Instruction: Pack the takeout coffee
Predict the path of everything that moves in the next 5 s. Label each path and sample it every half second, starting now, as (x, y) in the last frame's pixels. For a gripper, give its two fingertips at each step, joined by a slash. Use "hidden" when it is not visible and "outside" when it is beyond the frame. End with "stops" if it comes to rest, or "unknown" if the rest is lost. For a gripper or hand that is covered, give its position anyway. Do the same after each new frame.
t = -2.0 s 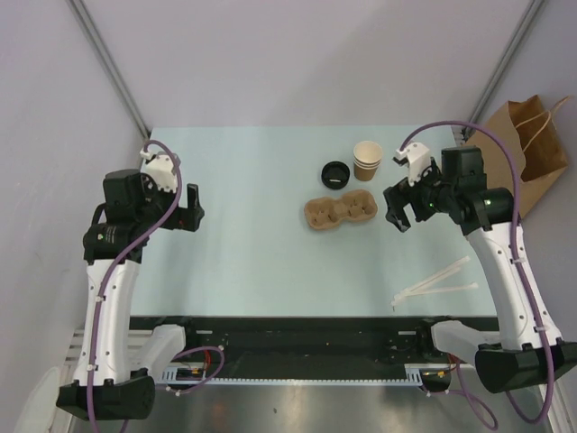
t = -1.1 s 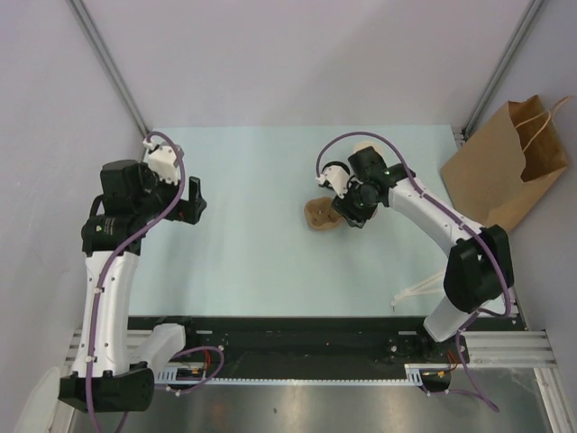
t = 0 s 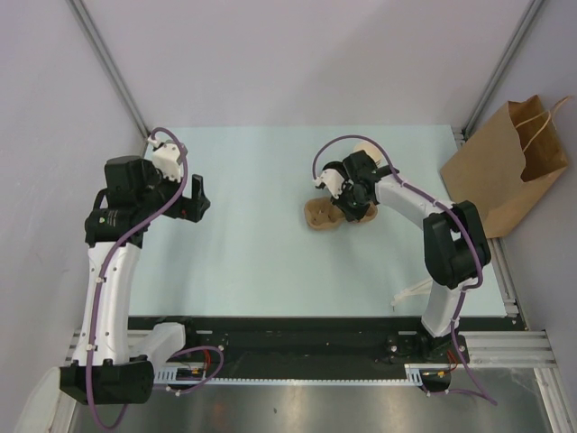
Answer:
brown pulp cup carrier: (341, 209) (343, 201) (340, 204) (341, 217) (338, 226) (337, 225) (337, 223) (334, 226) (331, 228) (328, 229) (327, 223)
brown pulp cup carrier: (341, 211) (343, 203) (340, 207) (341, 219) (338, 229) (337, 227) (337, 226) (334, 229) (331, 231) (328, 232) (326, 235)
robot's left gripper: (177, 193)/(208, 203) (182, 191)/(213, 202) (199, 196)/(228, 204) (265, 217)/(281, 246) (321, 257)/(318, 284) (332, 245)/(333, 265) (306, 225)/(309, 238) (318, 241)/(318, 254) (326, 241)/(325, 252) (324, 241)/(323, 251) (320, 241)/(319, 251)
robot's right gripper: (349, 219)/(349, 219) (351, 210)/(351, 210) (348, 214)/(348, 214) (350, 227)/(350, 227) (344, 236)/(344, 236) (344, 234)/(344, 234) (344, 230)/(344, 230) (340, 235)/(340, 235) (337, 237)/(337, 237) stops

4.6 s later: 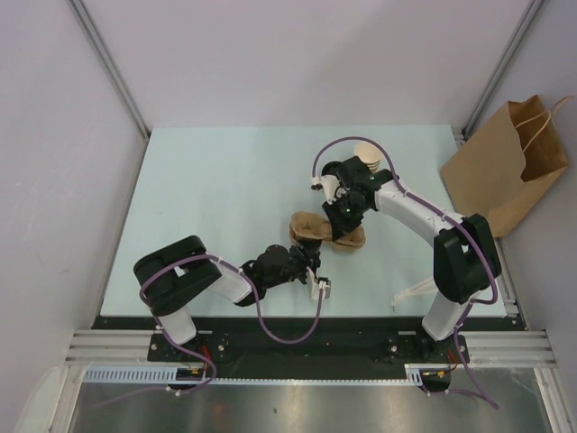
brown pulp cup carrier: (327, 229) (327, 220) (327, 211) (302, 194) (256, 202) (236, 205) (219, 208) (213, 208) stops
robot's left gripper: (321, 242)/(320, 252) (320, 240)/(319, 251) (320, 240)/(319, 254) (274, 203)/(290, 237) (161, 178)/(198, 186) (151, 194)/(185, 190) (132, 192)/(167, 184) (137, 193)/(171, 186) (154, 191)/(186, 190) (191, 192)/(221, 204) (189, 191)/(219, 204)
robot's right gripper: (335, 238)/(335, 238) (336, 235)/(336, 235) (335, 223)/(335, 223) (315, 200)/(315, 200) (268, 214)/(268, 214) (254, 212)/(254, 212) (232, 211)/(232, 211) (227, 218)/(227, 197) (288, 226)/(292, 195) (332, 260)/(337, 242) (333, 255)/(334, 253)

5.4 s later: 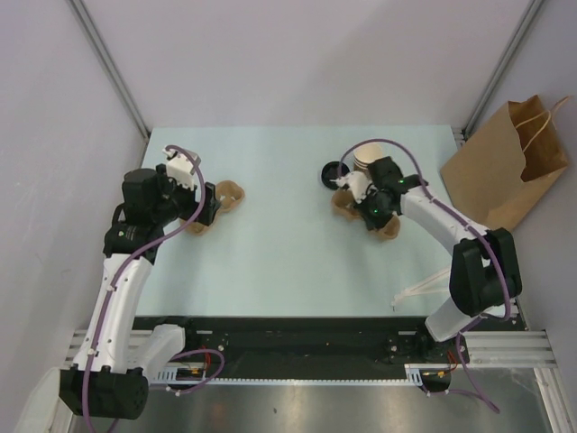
brown pulp cup carrier: (365, 214) (399, 216) stops
robot's left gripper: (190, 190)/(220, 202) (193, 189)/(222, 201) (194, 184)/(223, 196) (194, 184)/(224, 196) (194, 183)/(224, 196) (194, 183)/(224, 196) (209, 183)/(236, 194) (330, 153)/(342, 158) (351, 156)/(362, 157) (354, 156)/(365, 156) (357, 159)/(367, 159)
robot's right gripper: (370, 227)/(370, 227) (395, 226)/(403, 220) (378, 164)/(389, 157) (375, 144)/(383, 142) (378, 152)/(384, 151) (382, 154)/(382, 154) stops

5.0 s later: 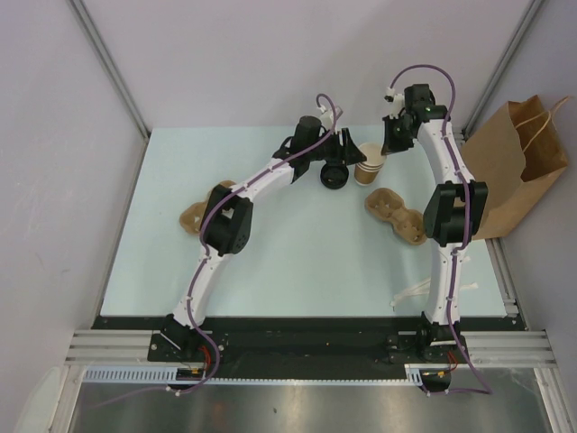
brown paper cup: (370, 161) (371, 161) (371, 161) (370, 161) (369, 161) (372, 160) (372, 160) (372, 164) (374, 163) (378, 160) (380, 151)
stack of paper cups: (368, 167) (369, 167) (369, 167) (368, 168) (367, 168) (369, 166) (370, 166) (371, 170) (374, 166) (378, 163) (379, 160)
robot's left gripper: (357, 159)/(367, 159) (358, 158)/(367, 158) (357, 161)/(365, 161) (357, 158)/(365, 157) (358, 158)/(367, 157) (363, 155)/(370, 153) (362, 154)/(369, 153) (361, 161)/(366, 160) (361, 164)/(361, 164) (365, 160)/(365, 160) (367, 150)/(367, 150)
robot's right gripper: (383, 153)/(383, 153) (385, 155)/(385, 155) (385, 155)/(385, 155) (384, 156)/(384, 156) (384, 156)/(384, 156) (387, 155)/(387, 155) (387, 155)/(387, 155) (386, 159)/(386, 159) (378, 159)/(387, 160) (377, 152)/(394, 155) (382, 140)/(404, 144)

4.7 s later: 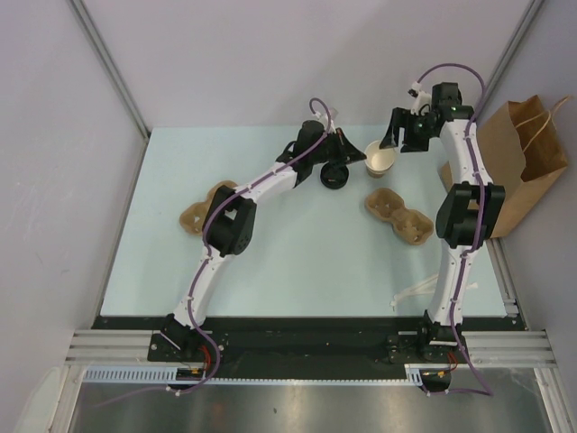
brown paper cup: (380, 157) (380, 145) (363, 129) (314, 184) (282, 234) (285, 237) stops
robot's left gripper: (365, 157)/(365, 157) (366, 145)/(366, 145) (354, 123)/(354, 123) (283, 184)/(283, 184) (268, 228)/(268, 228) (265, 233)/(268, 233) (259, 221)/(270, 221) (252, 197)/(267, 203) stops
robot's right gripper: (380, 147)/(400, 151) (384, 138)/(406, 141) (400, 106)/(421, 106) (379, 136)/(399, 133) (337, 169)/(358, 159) (332, 177)/(352, 167) (332, 172)/(347, 162) (331, 177)/(342, 170) (345, 163)/(355, 158) (343, 170)/(350, 167) (345, 170)/(348, 169)

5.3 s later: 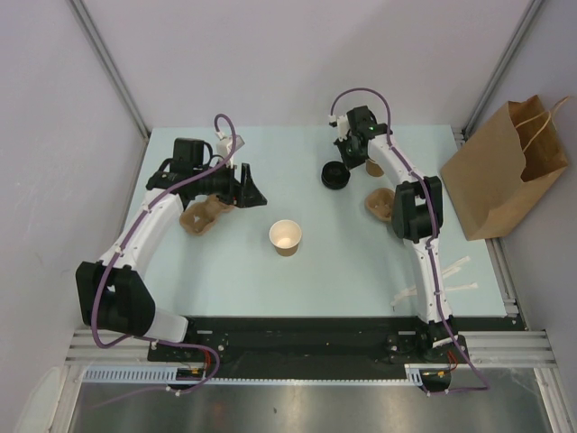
black cup lid: (336, 173) (339, 146) (338, 127) (317, 149) (310, 151) (307, 149) (304, 147) (306, 149) (306, 154) (296, 181) (288, 221)
robot's left gripper: (250, 196)/(266, 201) (243, 182)/(262, 189) (241, 138)/(262, 169) (298, 145)/(314, 179) (288, 160)/(299, 182) (297, 159)/(307, 176) (299, 152)/(308, 166) (308, 158)/(310, 162) (309, 161)/(309, 161) (294, 187)/(294, 187) (292, 226)/(292, 226)
robot's right gripper: (346, 169)/(346, 169) (347, 149)/(347, 149) (339, 128)/(339, 128) (320, 141)/(320, 141) (301, 160)/(301, 160) (296, 154)/(296, 154) (296, 155)/(296, 155) (295, 156)/(295, 156) (297, 154)/(294, 158) (325, 143)/(316, 156) (341, 157)/(347, 168)

